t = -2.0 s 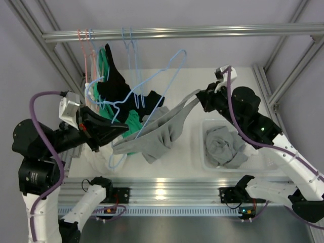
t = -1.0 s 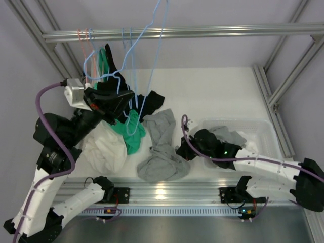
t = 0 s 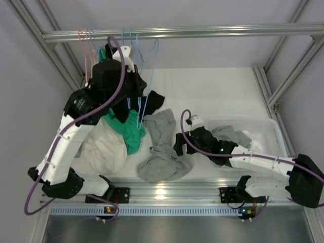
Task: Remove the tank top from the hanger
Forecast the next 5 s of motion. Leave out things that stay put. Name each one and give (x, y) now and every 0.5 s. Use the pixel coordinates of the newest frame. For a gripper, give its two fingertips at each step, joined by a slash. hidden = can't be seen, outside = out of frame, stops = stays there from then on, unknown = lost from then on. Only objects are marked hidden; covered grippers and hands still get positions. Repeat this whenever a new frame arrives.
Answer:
grey tank top: (163, 148) (163, 148) (163, 148) (163, 148) (163, 148) (163, 148) (170, 137) (210, 114) (229, 128) (229, 144) (230, 147)
blue wire hanger: (145, 81) (147, 63) (146, 65) (144, 66) (139, 68) stops
robot's left gripper: (145, 84)/(145, 84) (147, 64)/(147, 64) (144, 67)/(144, 67) (143, 70)/(144, 70) (120, 86)/(141, 84) (93, 111)/(113, 111) (95, 133)/(114, 130) (91, 132)/(110, 129) (92, 132)/(111, 129) stops
robot's right gripper: (174, 147)/(190, 141) (175, 144)/(190, 138) (175, 145)/(190, 138) (172, 147)/(186, 139) (160, 157)/(173, 144) (159, 157)/(162, 154) (168, 130)/(169, 130) (220, 103)/(221, 103) (238, 119)/(239, 119) (231, 137)/(232, 137) (215, 149)/(224, 152)

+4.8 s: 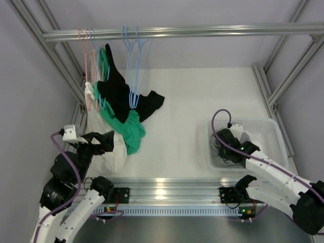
black tank top: (127, 95) (127, 95) (127, 95) (127, 95) (127, 95) (127, 95) (129, 95) (132, 97) (136, 111) (142, 128) (145, 135)
blue wire hanger: (101, 68) (101, 68) (101, 68) (101, 68) (101, 68) (103, 68) (107, 68) (111, 78) (123, 113) (137, 141) (142, 149)
robot's left gripper: (94, 132)/(112, 130) (91, 118)/(111, 116) (90, 80)/(114, 74) (92, 58)/(98, 56) (94, 63)/(99, 63) (101, 70)/(104, 70) (107, 70)/(107, 70) (106, 73)/(106, 73) (117, 119)/(117, 119) (134, 149)/(134, 149) (139, 157)/(139, 157)
robot's right gripper: (224, 152)/(225, 152) (217, 137)/(232, 142) (225, 125)/(245, 130) (222, 119)/(239, 115) (216, 120)/(232, 115) (214, 119)/(229, 114) (211, 120)/(225, 115) (204, 122)/(217, 117) (190, 124)/(199, 116) (175, 135)/(182, 128) (164, 138)/(172, 132)

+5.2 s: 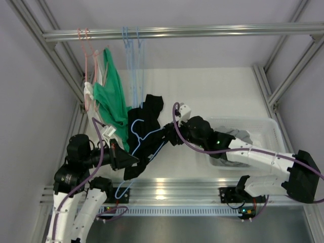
black tank top: (145, 136) (146, 135) (148, 134) (152, 133) (151, 129) (154, 127) (154, 141) (157, 144) stops
blue wire hanger: (143, 151) (143, 151) (143, 150) (144, 148) (144, 98) (176, 67) (184, 57) (166, 97) (160, 86) (147, 64) (151, 66)
robot's left gripper: (139, 159)/(139, 159) (139, 160)/(139, 160) (138, 158)/(138, 158) (137, 157)/(137, 157) (134, 122)/(134, 122) (160, 91)/(160, 92) (171, 84)/(171, 84) (157, 111)/(157, 111) (158, 94)/(158, 94) (147, 63)/(147, 63) (148, 67)/(148, 67)
robot's right gripper: (165, 135)/(171, 130) (171, 127)/(171, 127) (179, 119)/(180, 119) (193, 109)/(193, 109) (186, 128)/(186, 128) (175, 151)/(175, 151) (179, 149)/(179, 148) (184, 146)/(187, 144) (180, 147)/(193, 141) stops

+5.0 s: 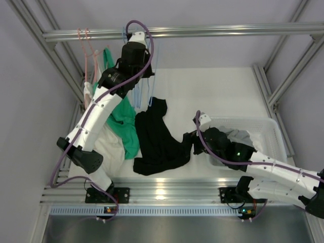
black tank top: (157, 144) (157, 144) (157, 144) (157, 144) (158, 143) (172, 138) (199, 128) (245, 119) (254, 129) (239, 140) (236, 144)
robot's left gripper: (149, 67)/(149, 67) (148, 69)/(148, 69) (134, 79)/(152, 79) (110, 108)/(130, 109) (101, 124)/(120, 126) (100, 131)/(120, 131) (102, 130)/(122, 130) stops
robot's right gripper: (179, 145)/(193, 139) (178, 146)/(192, 138) (168, 151)/(182, 141) (155, 145)/(169, 135) (157, 145)/(166, 140) (177, 139)/(178, 138) (195, 99)/(196, 99) (259, 87)/(260, 87) (273, 100)/(274, 100) (246, 118)/(247, 118) (236, 122)/(237, 122)

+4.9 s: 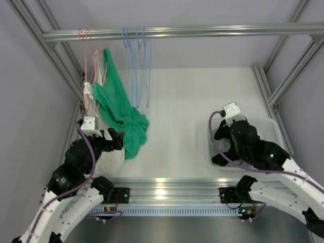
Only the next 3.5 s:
robot's left gripper: (104, 130)/(123, 131) (103, 131)/(122, 132) (102, 131)/(121, 132) (102, 131)/(121, 132) (98, 129)/(118, 126) (84, 119)/(106, 113) (79, 125)/(100, 118) (85, 125)/(105, 118)
robot's right gripper: (239, 122)/(239, 121) (233, 130)/(234, 129) (224, 141)/(226, 138) (223, 131)/(235, 120) (230, 105)/(254, 99) (262, 114)/(290, 117) (268, 125)/(296, 129) (263, 123)/(291, 127)

